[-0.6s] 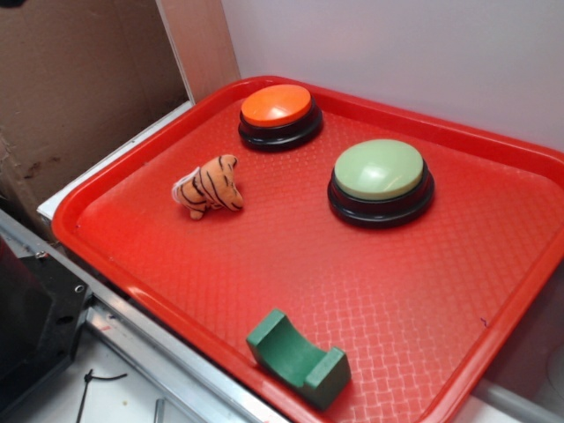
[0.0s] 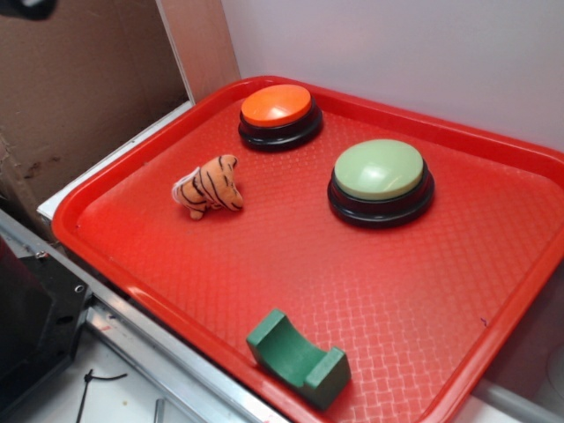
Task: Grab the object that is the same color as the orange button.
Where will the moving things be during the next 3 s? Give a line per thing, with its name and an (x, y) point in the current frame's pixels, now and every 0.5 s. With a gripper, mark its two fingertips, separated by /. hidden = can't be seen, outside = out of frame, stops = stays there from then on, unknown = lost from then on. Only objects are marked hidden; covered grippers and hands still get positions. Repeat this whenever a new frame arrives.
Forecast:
orange striped plush tiger: (209, 186) (209, 186) (209, 186) (219, 180) (218, 170) (176, 115) (125, 32)
robot's right gripper: outside/(48, 10) (96, 74)/(175, 70) (166, 162)/(236, 148) (198, 206)/(262, 191) (209, 197)/(256, 186) (193, 133)/(226, 138) (134, 54)/(160, 63)

